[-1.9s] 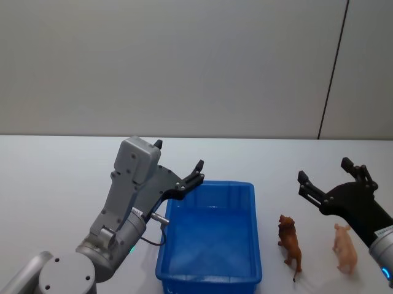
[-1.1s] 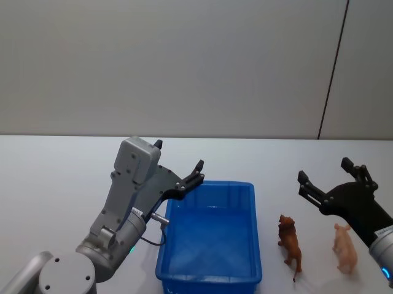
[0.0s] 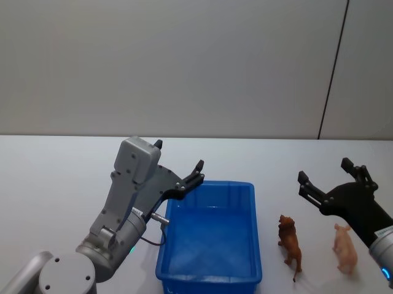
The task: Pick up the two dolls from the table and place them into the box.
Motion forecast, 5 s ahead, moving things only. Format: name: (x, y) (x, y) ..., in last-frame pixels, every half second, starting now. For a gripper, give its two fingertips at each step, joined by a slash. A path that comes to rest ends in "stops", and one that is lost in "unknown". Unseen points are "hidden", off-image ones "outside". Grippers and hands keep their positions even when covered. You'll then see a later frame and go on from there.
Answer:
pink toy pig: (345, 249) (345, 249) (345, 249) (345, 249) (345, 249) (345, 249) (343, 243) (325, 223) (304, 201) (263, 218) (216, 245)
robot's right gripper: (300, 178)/(340, 164) (307, 188)/(349, 177) (321, 212)/(363, 204) (326, 232)/(367, 225) (326, 243)/(366, 236) (327, 253)/(358, 248) (331, 252)/(345, 249) (326, 230)/(341, 226) (298, 211)/(313, 205) (250, 210)/(263, 202) (202, 221)/(220, 207)

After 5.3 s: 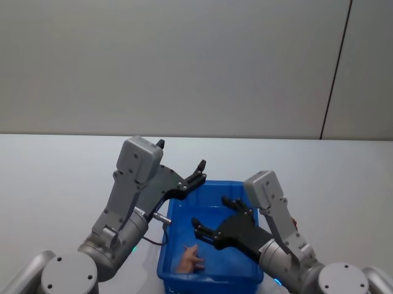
brown toy lion: (290, 243) hidden (290, 243) (290, 243) (290, 243) (290, 243) (289, 240) (283, 220) (261, 198) (224, 212) (208, 226)
robot's right gripper: (192, 223)/(219, 203) (211, 215)/(243, 194) (248, 213)/(284, 196) (275, 222)/(313, 209) (278, 239)/(316, 227) (277, 248)/(309, 239) (280, 248)/(296, 244) (278, 229)/(290, 225) (253, 201)/(266, 196) (223, 207)/(241, 199) (212, 208)/(245, 192)

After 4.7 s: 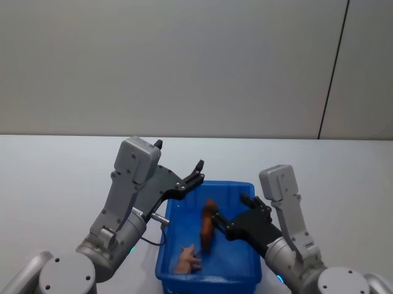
robot's left gripper: (159, 142)/(198, 161) (159, 142)/(198, 161) (159, 142)/(198, 161) (159, 142)/(198, 161) (146, 146)/(186, 163) (120, 162)/(161, 175) (91, 191)/(133, 200) (79, 215)/(120, 221) (83, 224)/(122, 229) (87, 225)/(124, 231) (88, 228)/(124, 234)
robot's right gripper: (214, 210)/(239, 199) (220, 202)/(257, 187) (261, 198)/(300, 187) (281, 202)/(323, 193) (288, 204)/(330, 195) stops

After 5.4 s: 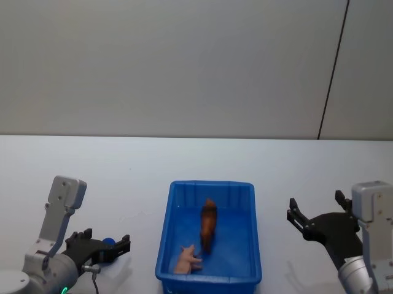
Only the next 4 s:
round blue toy: (108, 252) (108, 252) (107, 254) (106, 249) (109, 228) (127, 208) (150, 197) (183, 233) (200, 252)
robot's left gripper: (89, 231)/(125, 237) (97, 238)/(119, 241) (99, 248)/(108, 250) (97, 248)/(104, 249) (101, 224)/(105, 225) (120, 198)/(123, 199) (144, 190)/(147, 192) (172, 192)/(178, 197) (196, 195)/(211, 215)

